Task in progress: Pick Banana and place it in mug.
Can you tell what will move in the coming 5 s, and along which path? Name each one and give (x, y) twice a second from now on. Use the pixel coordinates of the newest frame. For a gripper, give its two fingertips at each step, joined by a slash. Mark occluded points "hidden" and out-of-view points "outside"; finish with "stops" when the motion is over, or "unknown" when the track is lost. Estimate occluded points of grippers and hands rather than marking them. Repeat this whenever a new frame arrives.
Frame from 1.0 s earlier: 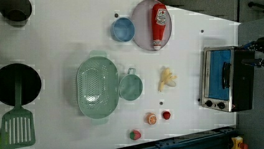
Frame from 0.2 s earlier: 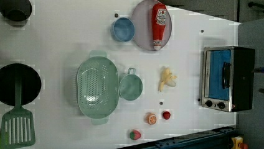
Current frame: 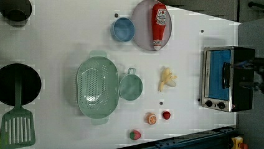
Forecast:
peeled yellow toy banana: (167, 79) (167, 79) (167, 79) (167, 79) (166, 79) (178, 68) (206, 66) (207, 68) (157, 92) (140, 89) (132, 88)
black robot gripper: (232, 66)/(239, 84) (192, 69)/(205, 78) (172, 78)/(185, 81) (164, 81)/(176, 83) (165, 79)/(170, 80) (177, 69)/(182, 70) (204, 68)/(208, 69) (205, 69)/(209, 71) (156, 93)/(160, 94) (139, 89)/(144, 90) (138, 85)/(149, 89)

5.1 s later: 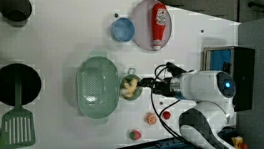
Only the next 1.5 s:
black robot gripper: (137, 84)/(150, 88) (155, 69)/(171, 79) (196, 64)/(210, 79) outside

